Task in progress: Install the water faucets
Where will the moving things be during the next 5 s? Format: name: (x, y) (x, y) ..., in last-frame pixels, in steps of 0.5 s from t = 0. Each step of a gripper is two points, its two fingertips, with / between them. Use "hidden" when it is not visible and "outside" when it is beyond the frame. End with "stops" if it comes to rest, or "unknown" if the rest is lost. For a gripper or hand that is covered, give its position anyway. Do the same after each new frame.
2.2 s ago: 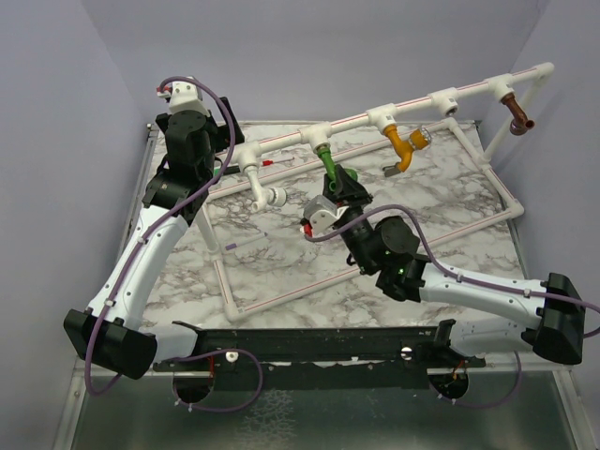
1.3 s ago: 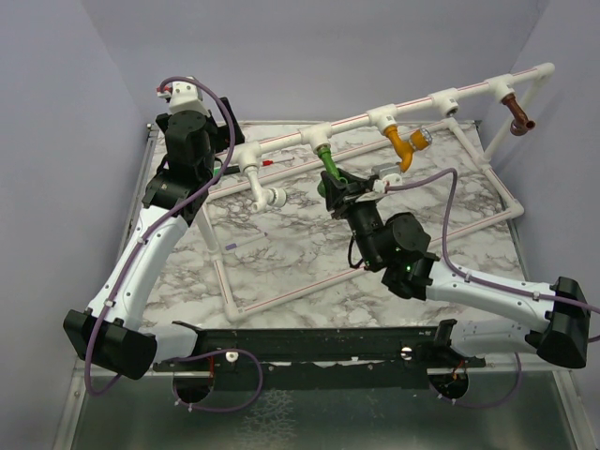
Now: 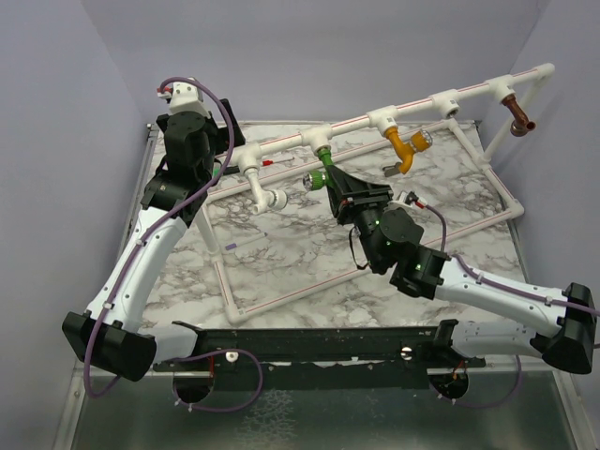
robot's right gripper: (329, 169)/(326, 175) (331, 168)/(326, 183) (336, 168)/(332, 187) (348, 186)/(356, 200) (352, 184)/(374, 175) (346, 200)/(370, 167) (354, 201)/(365, 170) (345, 186)/(344, 165) (335, 184)/(327, 169) (334, 182)/(327, 170) (336, 179)/(332, 173)

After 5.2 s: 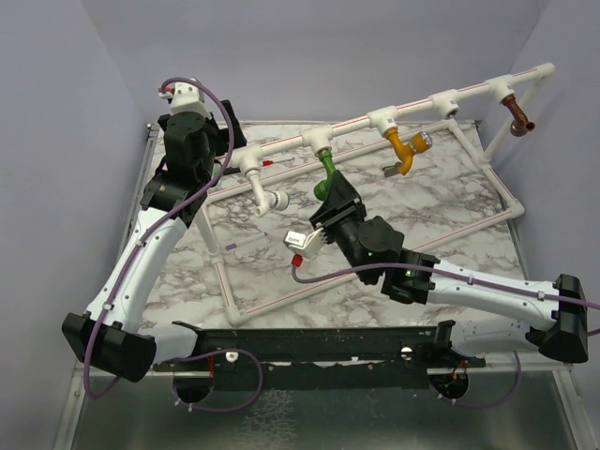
robot's right gripper: (335, 180)/(333, 173) (332, 184)/(340, 174) (329, 187)/(346, 172) (322, 202)/(331, 172) (336, 199)/(331, 176) (333, 195)/(320, 179) (325, 189)/(319, 181) (317, 190)/(317, 180) (313, 186)/(328, 175) (328, 176)/(343, 172) (346, 169)/(353, 173)

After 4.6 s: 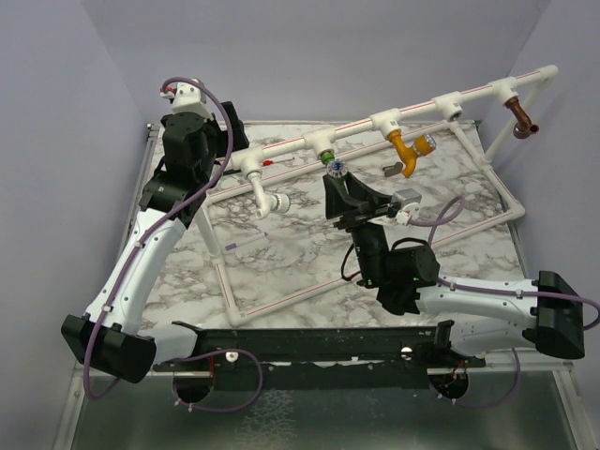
robot's right gripper: (331, 174)/(346, 171) (348, 169)/(354, 174) (357, 167)/(370, 179) (350, 162)/(373, 163) (349, 163)/(379, 158) (325, 172)/(352, 170) (334, 164)/(345, 166) (334, 167)/(341, 171) (337, 169)/(335, 177) (334, 170)/(331, 185) (335, 181)/(337, 195)

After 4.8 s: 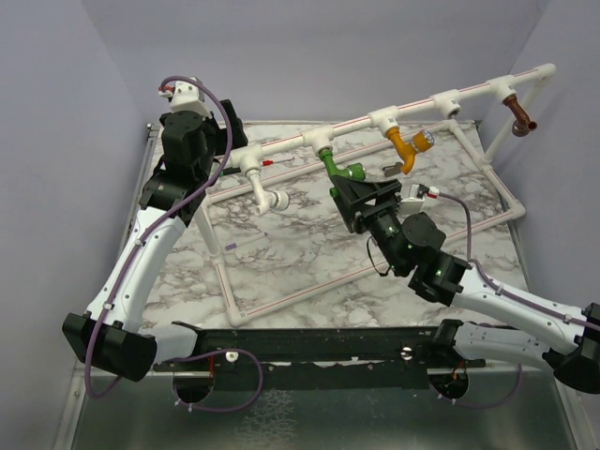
green faucet: (340, 173) (340, 173) (340, 173) (340, 173) (340, 173) (340, 173) (340, 173) (339, 172) (337, 172) (334, 173) (328, 173)
robot's right gripper: (335, 176)/(335, 193) (342, 188)/(349, 194) (354, 196)/(375, 179) (359, 205)/(383, 173) (348, 203)/(360, 173) (336, 193)/(341, 172) (335, 178)/(339, 167) (333, 175)/(335, 170) (329, 176)/(336, 170) (327, 176)/(335, 173) (327, 173)/(332, 175)

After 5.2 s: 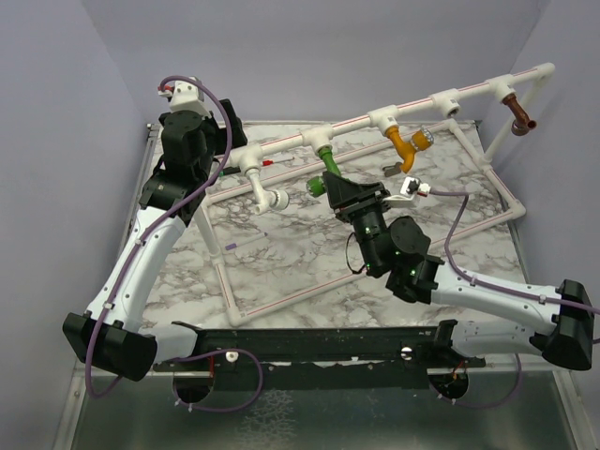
robot's right gripper: (327, 172)/(330, 175) (328, 172)/(328, 177) (332, 171)/(332, 180) (338, 169)/(340, 183) (344, 179)/(357, 185) (350, 182)/(374, 168) (347, 208)/(363, 180) (343, 194)/(348, 170) (338, 181)/(335, 164) (332, 181)/(327, 170) (330, 175)/(330, 171)

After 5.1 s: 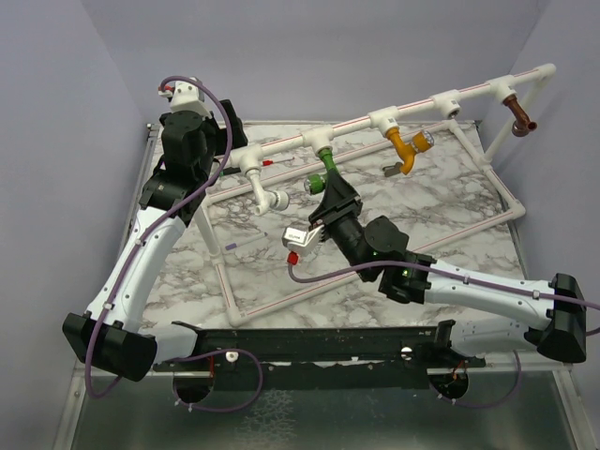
green faucet: (324, 173) (329, 172) (334, 170) (339, 170) stops
robot's right gripper: (329, 176)/(330, 171) (325, 177)/(332, 171) (326, 174)/(335, 172) (330, 171)/(335, 173) (334, 170)/(334, 176) (335, 172)/(335, 178) (331, 180)/(334, 195) (337, 186)/(344, 196) (348, 195)/(368, 188) (346, 209)/(370, 181) (339, 202)/(349, 176)

